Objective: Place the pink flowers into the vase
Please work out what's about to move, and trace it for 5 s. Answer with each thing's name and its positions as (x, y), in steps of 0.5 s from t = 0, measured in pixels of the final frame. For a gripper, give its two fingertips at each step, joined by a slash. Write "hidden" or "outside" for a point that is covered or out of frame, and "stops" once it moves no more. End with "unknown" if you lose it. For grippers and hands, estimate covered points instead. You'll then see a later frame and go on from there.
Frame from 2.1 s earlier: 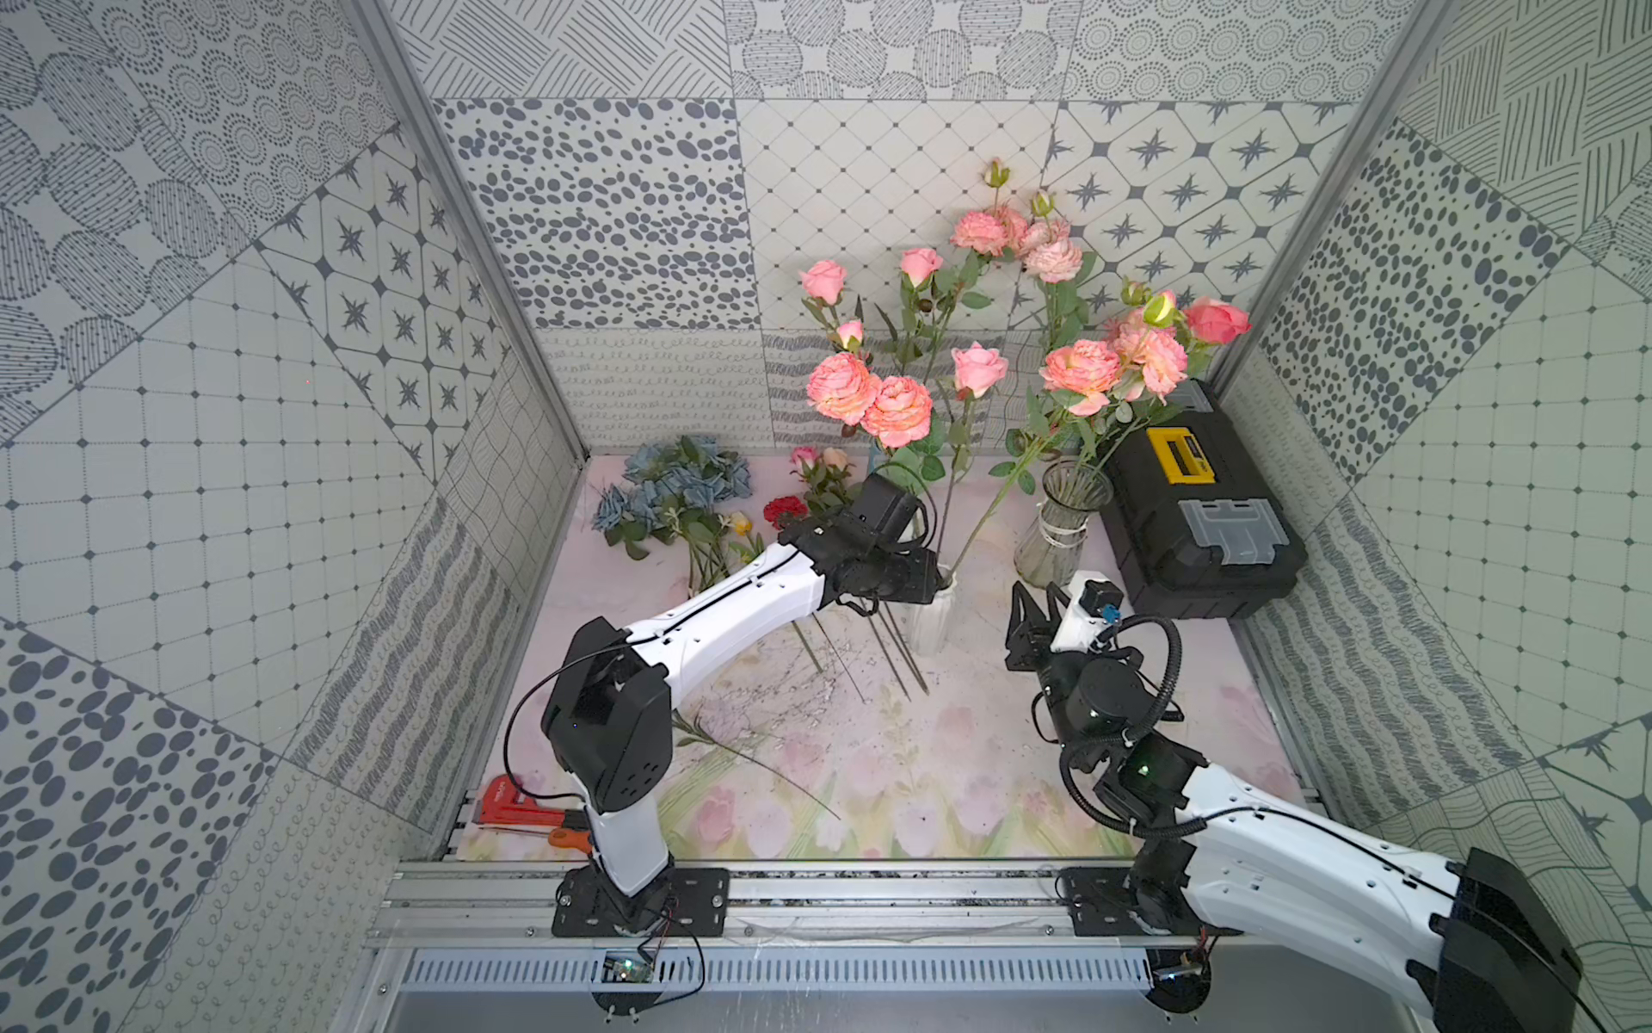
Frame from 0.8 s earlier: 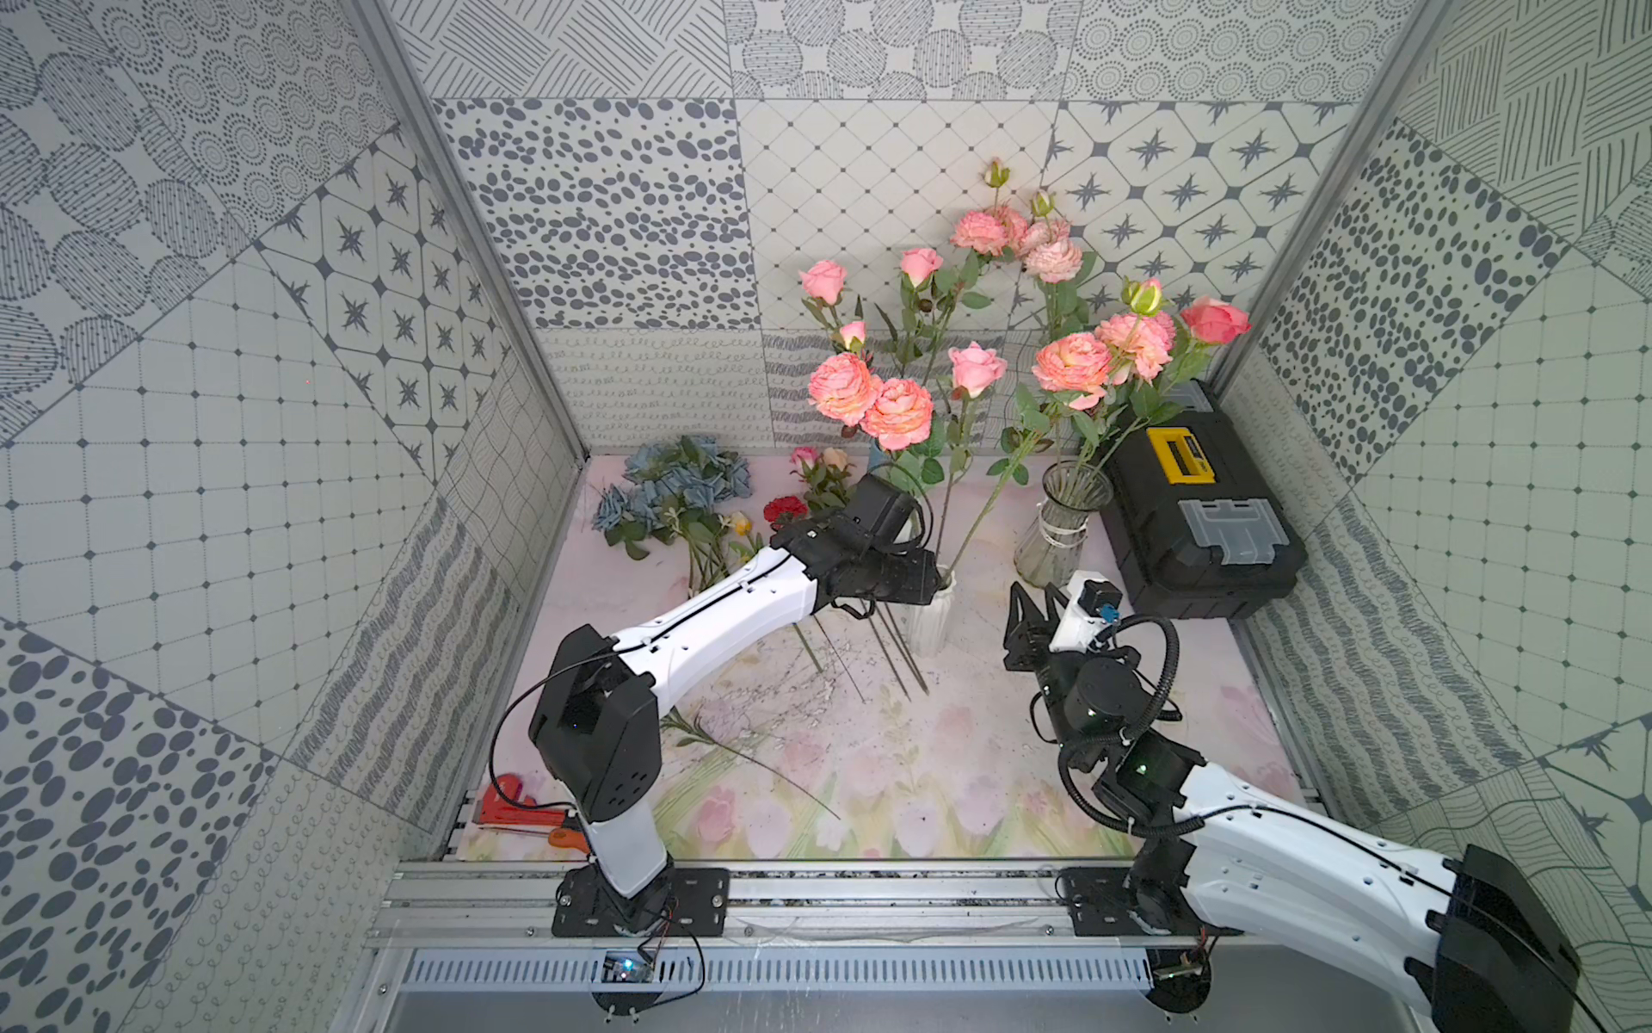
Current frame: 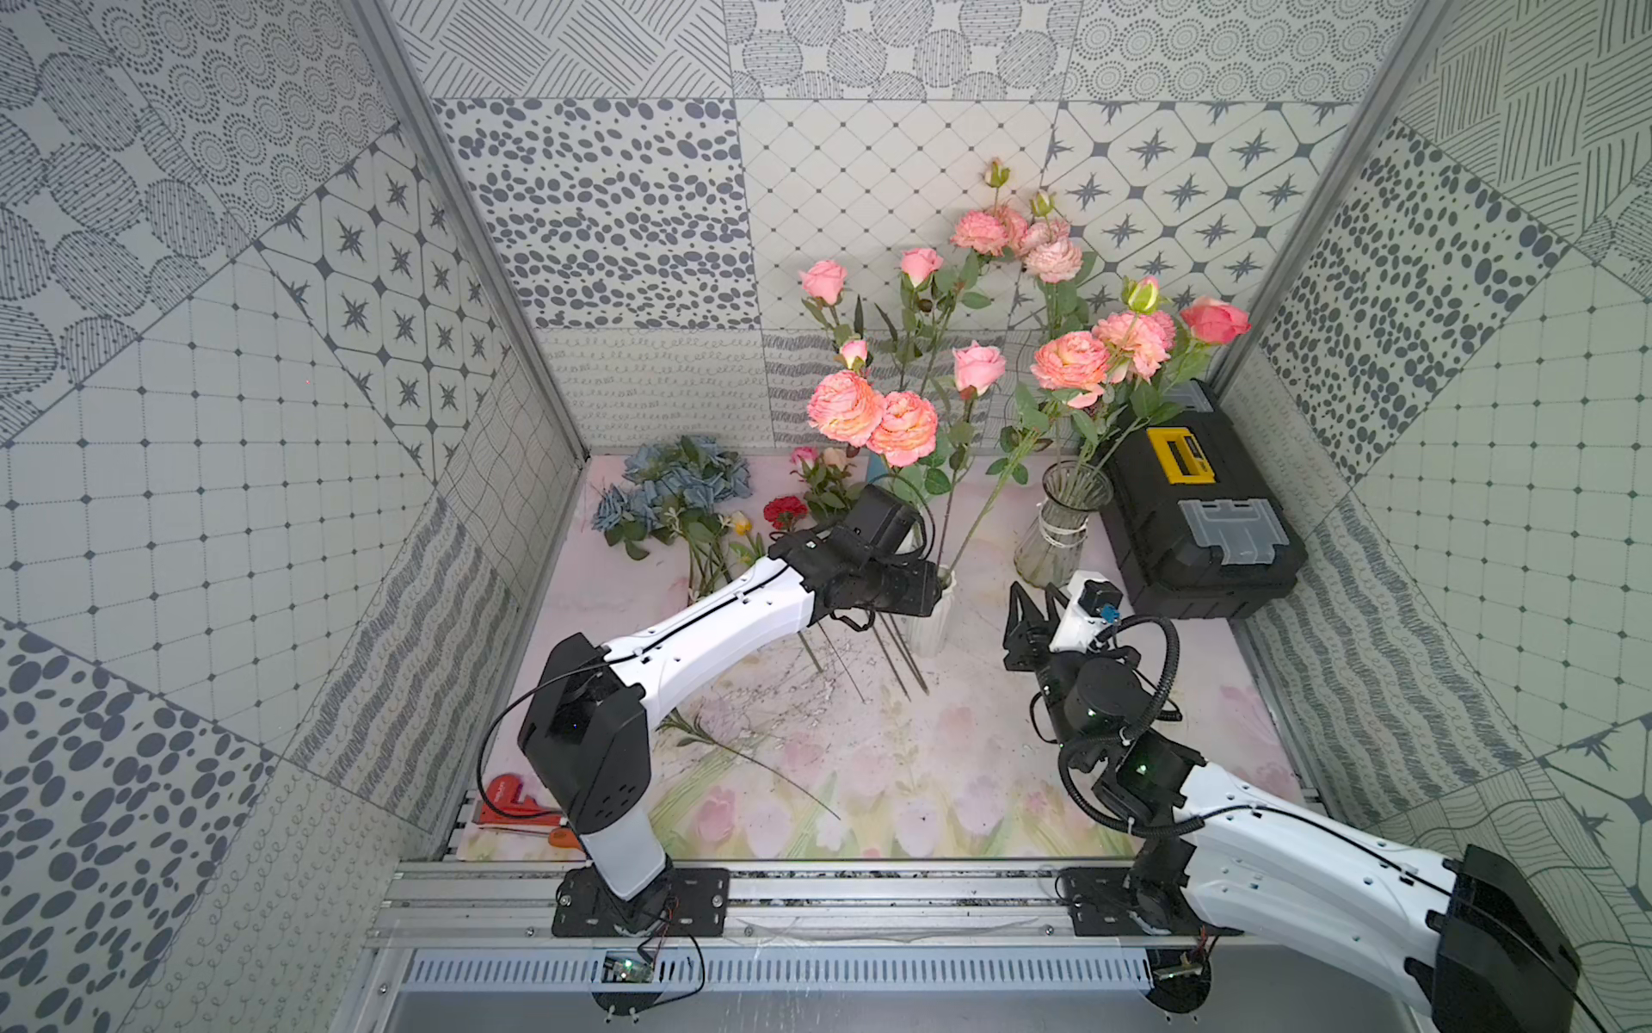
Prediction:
robot's left gripper: (909, 591)/(941, 594) (899, 589)/(934, 592) (888, 594)/(924, 596) (882, 596)/(918, 597) (851, 606)/(889, 607) (776, 602)/(819, 597) (702, 591)/(767, 573) (651, 570)/(720, 548) (648, 611)/(714, 610) (642, 627)/(705, 626) (639, 614)/(703, 610)
robot's right gripper: (1014, 584)/(1045, 587) (1014, 585)/(1046, 587) (1014, 585)/(1046, 587) (1015, 585)/(1047, 587) (1013, 594)/(1048, 597) (1038, 575)/(1080, 584) (1055, 585)/(1123, 603) (1071, 568)/(1142, 588) (1067, 577)/(1137, 583) (1073, 605)/(1138, 617) (1081, 591)/(1147, 603)

